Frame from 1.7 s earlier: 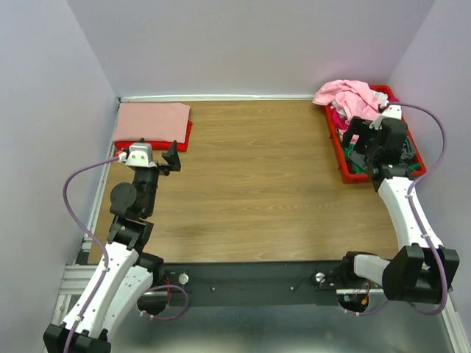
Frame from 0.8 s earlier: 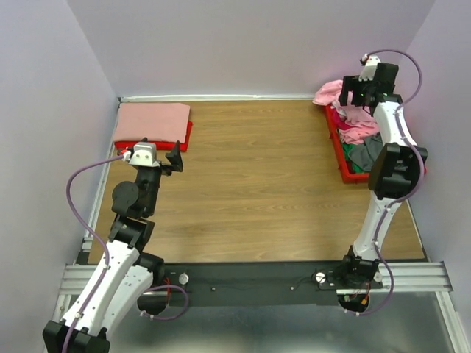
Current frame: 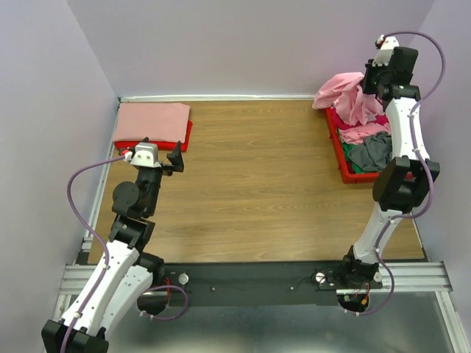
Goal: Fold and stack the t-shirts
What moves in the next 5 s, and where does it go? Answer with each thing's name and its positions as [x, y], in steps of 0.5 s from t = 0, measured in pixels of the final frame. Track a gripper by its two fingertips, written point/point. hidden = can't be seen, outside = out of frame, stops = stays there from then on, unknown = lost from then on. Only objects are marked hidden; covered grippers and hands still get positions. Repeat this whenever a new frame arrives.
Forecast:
pink t-shirt: [349, 96] [312, 135] [276, 174] [264, 199] [267, 201] [267, 201] [267, 201] [267, 201] [268, 172] [270, 166] [272, 168]
robot's left gripper: [149, 137]/[178, 140] [151, 137]/[179, 140] [153, 136]/[181, 141] [163, 136]/[190, 146] [197, 140]/[214, 145] [228, 184]/[240, 187] [231, 195]/[244, 198] [238, 200]/[238, 200] [236, 156]/[236, 156] [193, 116]/[193, 116] [192, 127]/[192, 127]
robot's right gripper: [361, 84]/[362, 84] [351, 71]/[352, 71] [288, 122]/[288, 121] [278, 175]/[285, 157] [307, 181]/[322, 166] [306, 188]/[321, 177] [306, 193]/[314, 185] [303, 199]/[304, 197] [319, 145]/[319, 145] [348, 75]/[348, 75] [361, 85]/[361, 85]

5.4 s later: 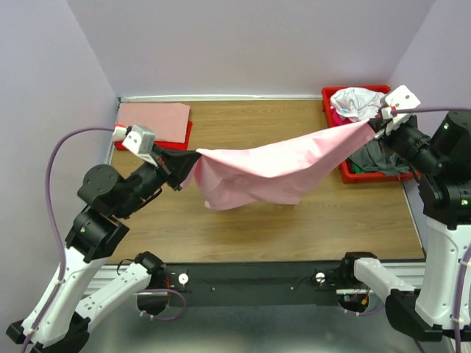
pink t-shirt: [274, 169] [267, 179] [261, 188] [259, 192] [259, 192] [259, 192] [259, 192] [259, 192] [255, 187] [252, 182] [249, 178]
robot's left gripper: [201, 151]/[201, 151] [204, 150]/[204, 150] [203, 149]/[222, 145] [220, 161]/[226, 162] [225, 200]/[237, 196] [225, 200]/[235, 193] [222, 207]/[231, 201] [224, 201]/[229, 198] [229, 187]/[229, 187] [219, 104]/[219, 104] [200, 98]/[222, 97]
robot's right gripper: [368, 119]/[368, 119] [362, 114]/[362, 114] [312, 127]/[323, 123] [301, 181]/[310, 162] [299, 205]/[308, 189] [300, 204]/[309, 188] [300, 204]/[309, 188] [300, 204]/[309, 188] [300, 204]/[309, 188] [300, 204]/[310, 188] [302, 209]/[309, 191]

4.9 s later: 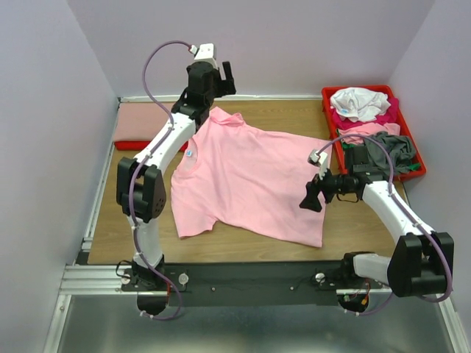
pink t-shirt: [249, 178] [249, 178] [249, 178] [250, 178] [249, 198] [246, 215] stops
robot's left gripper: [208, 82]/[230, 80] [182, 177]/[199, 171] [191, 210]/[206, 202] [209, 216]/[213, 215] [217, 239]/[217, 239] [215, 246]/[231, 242] [195, 157]/[215, 159] [182, 152]/[187, 151] [184, 152]/[190, 151] stops
robot's right gripper: [300, 205]/[309, 189] [304, 233]/[304, 213] [299, 247]/[298, 228] [300, 242]/[300, 237] [302, 240]/[302, 240] [301, 220]/[306, 200] [299, 181]/[308, 170] [301, 185]/[310, 176] stops

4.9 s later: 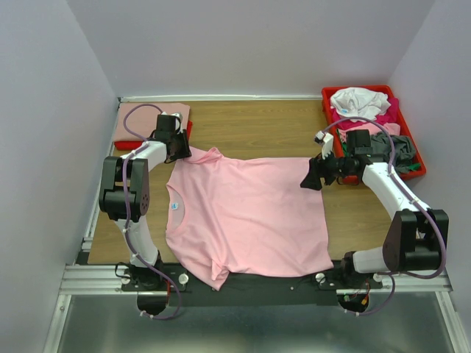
robot's left gripper: [183, 155]/[190, 154] [183, 156]/[190, 155] [187, 157]/[188, 157] [191, 150]/[191, 150] [193, 147]/[193, 147] [194, 147]/[194, 147] [193, 146]/[193, 146] [197, 148]/[197, 148] [195, 153]/[195, 153] [197, 154]/[197, 154] [198, 150]/[198, 150]
robot's right gripper: [301, 185]/[310, 176] [301, 185]/[310, 177] [301, 185]/[310, 177] [303, 184]/[312, 176] [311, 164]/[321, 160] [311, 162]/[319, 159] [312, 160]/[312, 160] [312, 153]/[312, 153] [312, 155]/[312, 155] [309, 156]/[309, 156] [308, 157]/[308, 157]

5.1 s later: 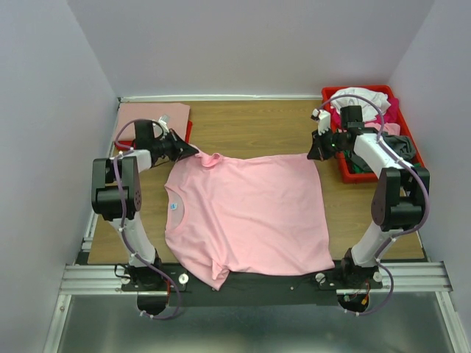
pink t-shirt: [246, 213] [245, 212] [245, 212] [245, 212] [245, 212] [245, 212] [245, 212] [245, 212] [244, 204] [258, 144] [250, 122]
robot's left gripper: [198, 150]/[198, 150] [197, 127]/[199, 123] [180, 103]/[188, 100] [190, 115]/[197, 116] [190, 126]/[197, 128] [193, 134]/[199, 136] [195, 136]/[201, 137] [200, 137]/[200, 137] [191, 120]/[191, 120] [162, 89]/[162, 89] [74, 93]/[74, 93]
robot's right gripper: [308, 157]/[308, 157] [307, 158]/[307, 158] [307, 161]/[307, 161] [308, 161]/[308, 161] [308, 162]/[308, 162] [308, 162]/[308, 162] [309, 161]/[309, 161] [311, 161]/[311, 161] [315, 151]/[315, 151] [352, 83]/[352, 83] [443, 45]/[443, 45]

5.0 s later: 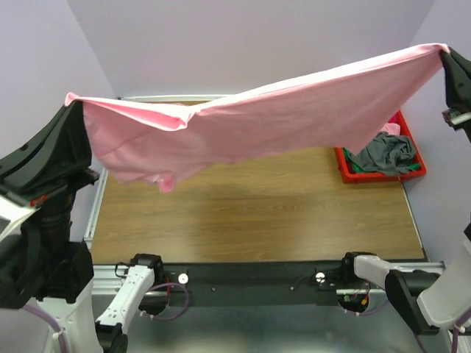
pink t-shirt: [250, 122] [261, 180] [255, 185] [248, 189] [244, 192] [244, 193] [244, 194] [244, 196] stops
robot's left gripper: [74, 93]/[74, 93] [112, 78]/[112, 78] [178, 128]/[178, 128] [177, 118]/[177, 118] [179, 121]/[179, 121] [179, 121]/[179, 121] [180, 128]/[180, 128] [179, 133]/[179, 133] [179, 136]/[179, 136] [179, 139]/[179, 139] [179, 141]/[179, 141]
robot's right gripper: [443, 45]/[443, 45] [398, 60]/[398, 60] [321, 135]/[321, 135] [306, 132]/[306, 132] [307, 127]/[307, 127] [307, 131]/[307, 131] [307, 135]/[307, 135] [308, 138]/[308, 138] [309, 139]/[309, 139] stops

